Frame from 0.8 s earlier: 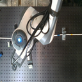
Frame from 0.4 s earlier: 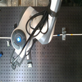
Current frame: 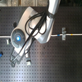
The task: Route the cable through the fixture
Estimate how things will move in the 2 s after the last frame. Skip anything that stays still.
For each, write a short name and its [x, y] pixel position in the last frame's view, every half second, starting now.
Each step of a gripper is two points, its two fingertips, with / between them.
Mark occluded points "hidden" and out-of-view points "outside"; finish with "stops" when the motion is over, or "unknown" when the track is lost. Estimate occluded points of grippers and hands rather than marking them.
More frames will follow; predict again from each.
white cable with colored bands: [41, 36] [41, 35] [41, 34] stops
robot's right gripper: [29, 39]/[30, 39] [26, 37]/[26, 36] [22, 35]/[23, 34] [23, 34]/[23, 34] [21, 33]/[22, 33]

